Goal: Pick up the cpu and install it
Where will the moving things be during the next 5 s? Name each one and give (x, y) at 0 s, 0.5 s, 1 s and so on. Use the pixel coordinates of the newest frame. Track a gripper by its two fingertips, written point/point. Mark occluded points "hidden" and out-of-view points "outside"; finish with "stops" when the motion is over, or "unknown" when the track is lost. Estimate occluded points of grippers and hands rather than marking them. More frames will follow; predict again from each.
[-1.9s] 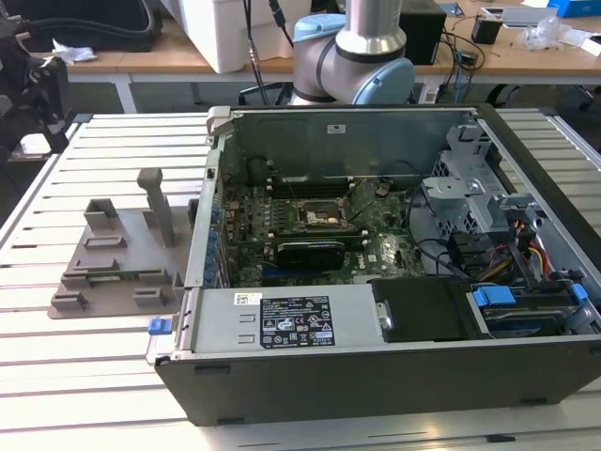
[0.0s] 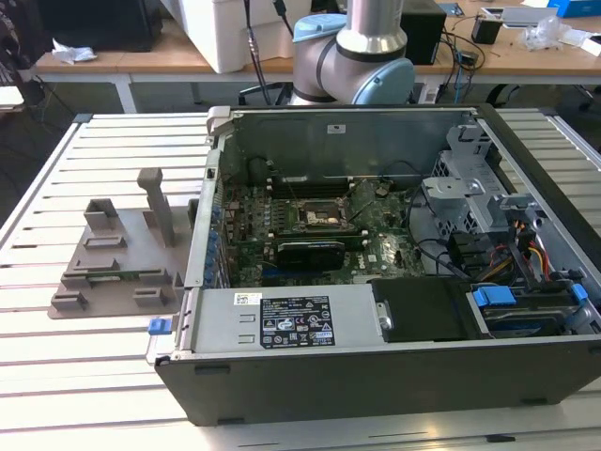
silver square CPU: (8, 99) (3, 90) (10, 88) (32, 91) (69, 96) (107, 97) (144, 98) (170, 99) (193, 100) (216, 101) (239, 101)
gripper: (35, 101)/outside (31, 91)/outside (33, 91)/outside (59, 96)/(15, 97) (96, 100)/(52, 101) (135, 102)/(92, 103) (166, 104)/(123, 104) (200, 105)/(158, 106) (218, 106)/(177, 106) (237, 106)/(196, 107) (260, 107)/(220, 108)

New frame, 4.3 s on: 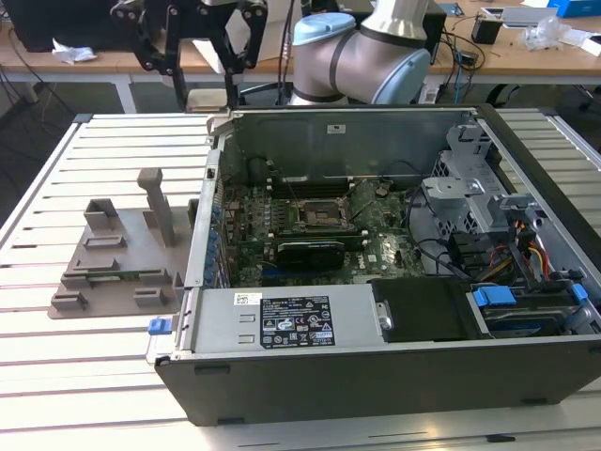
silver square CPU: (207, 101) (229, 101) (255, 103) (276, 105) (292, 115) (305, 124) (312, 133) (313, 141) (314, 150) (316, 159) (317, 166)
gripper: (229, 106)/(188, 107) (250, 107)/(209, 107) (278, 108)/(238, 109) (297, 112)/(258, 112) (314, 120)/(276, 121) (327, 130)/(290, 131) (329, 137)/(293, 138) (330, 144)/(295, 145) (331, 153)/(297, 154) (332, 164)/(298, 164) (333, 169)/(300, 170)

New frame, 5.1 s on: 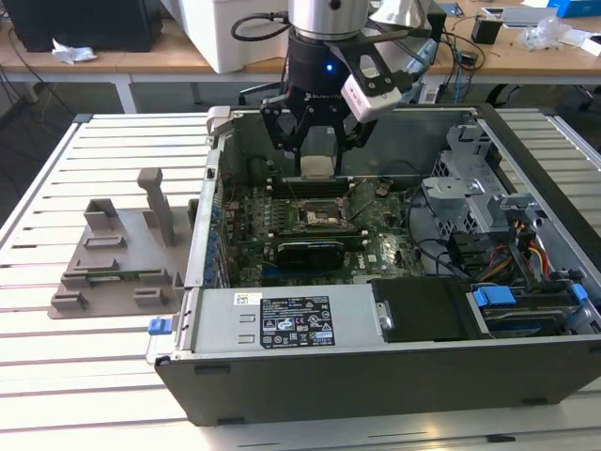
silver square CPU: (317, 167) (319, 173) (321, 177) (325, 179) (327, 184) (329, 188) (332, 192) stops
gripper: (333, 171)/(300, 172) (334, 178)/(301, 179) (336, 179)/(304, 180) (339, 182)/(309, 183) (341, 187)/(311, 188) (342, 192)/(313, 193) (344, 196)/(316, 196) stops

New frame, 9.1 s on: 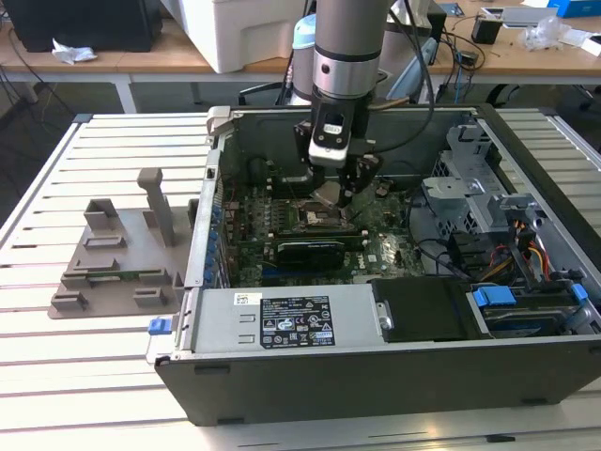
gripper: (341, 203)/(319, 190) (341, 205)/(320, 190) (340, 206)/(320, 191) (340, 207)/(321, 191) (339, 208)/(321, 191) (337, 208)/(322, 191) (335, 209)/(323, 191) stops

